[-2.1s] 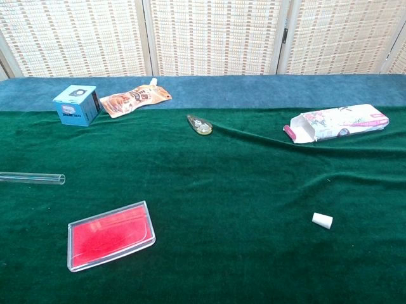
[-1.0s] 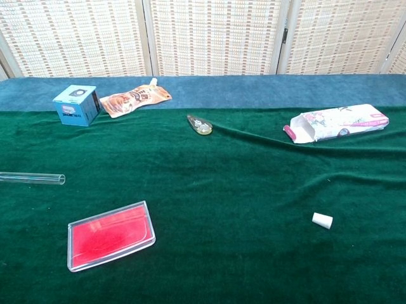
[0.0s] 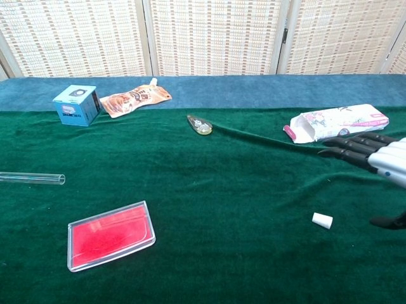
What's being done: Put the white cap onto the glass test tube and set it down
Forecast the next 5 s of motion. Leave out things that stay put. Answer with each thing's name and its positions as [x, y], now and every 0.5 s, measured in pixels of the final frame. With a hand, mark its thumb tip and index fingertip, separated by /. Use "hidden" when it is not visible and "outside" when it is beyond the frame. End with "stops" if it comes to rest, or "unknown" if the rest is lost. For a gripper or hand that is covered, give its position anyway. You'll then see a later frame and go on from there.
white cap: [322, 220] [321, 220] [316, 217] [305, 210] stops
left robot hand: outside outside outside outside outside outside [1, 160]/[11, 141] [11, 178]/[23, 160] [16, 182]/[22, 168] [19, 183]/[24, 173] [22, 180]/[27, 171]
right robot hand: [371, 221]/[318, 153] [343, 224]/[293, 162] [324, 218]/[276, 159] [311, 207]/[265, 149] [314, 192]/[269, 133] [344, 170]/[298, 100] [383, 149]/[338, 73] [383, 156]/[338, 82] [385, 159]/[341, 86] [385, 162]/[341, 89] [386, 158]/[343, 86]

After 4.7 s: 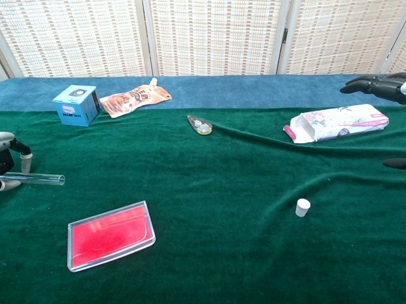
white cap: [303, 208] [303, 208] [303, 208] [303, 208] [303, 208] [303, 208] [303, 208] [301, 208] [292, 154] [261, 85] [210, 83]
glass test tube: [18, 178] [20, 174] [25, 168] [27, 164] [24, 168] [23, 170] [22, 172] [23, 172] [50, 158] [98, 143] [129, 138]
left robot hand: [20, 183]/[25, 174] [23, 179]/[29, 170] [28, 172]/[34, 163] [31, 169]/[38, 159] [27, 173]/[34, 163] [27, 176]/[34, 166] [26, 177]/[33, 167] [26, 178]/[33, 167] [49, 163]/[56, 154] [94, 149]/[101, 139] [124, 144]/[131, 135]
right robot hand: [384, 163]/[341, 91] [387, 155]/[344, 83] [381, 180]/[347, 134] [370, 202]/[344, 175] [341, 211]/[321, 189] [319, 213]/[303, 198] [310, 212]/[298, 202] [306, 212]/[297, 203] [299, 156]/[289, 146] [269, 87]/[260, 75] [217, 85]/[208, 72]

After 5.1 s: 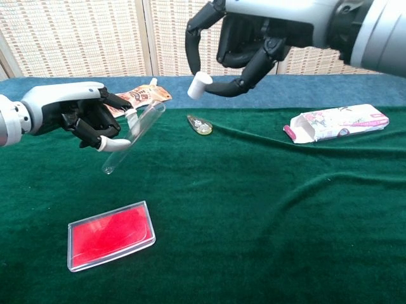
white cap: [200, 85] [178, 92] [171, 95] [170, 96] [170, 100] [170, 103] [168, 108] [166, 113] [164, 121] [154, 140] [141, 161]
glass test tube: [134, 137] [140, 137] [142, 138] [142, 140] [141, 143] [141, 145] [141, 145] [139, 146] [132, 146] [111, 146] [94, 155]
left robot hand: [129, 143]/[136, 134] [136, 143]/[142, 134] [137, 145]/[143, 136] [137, 146]/[143, 137] [137, 149]/[143, 140] [138, 151]/[143, 142] [137, 150]/[143, 141] [136, 149]/[142, 141] [131, 149]/[137, 140] [112, 149]/[117, 139] [99, 158]/[103, 149]
right robot hand: [206, 87]/[197, 75] [183, 96]/[173, 83] [176, 97]/[167, 85] [175, 99]/[166, 87] [175, 103]/[167, 90] [176, 106]/[166, 93] [173, 111]/[164, 99] [171, 116]/[162, 104] [170, 111]/[145, 87] [204, 84]/[167, 43] [306, 65]/[270, 18]

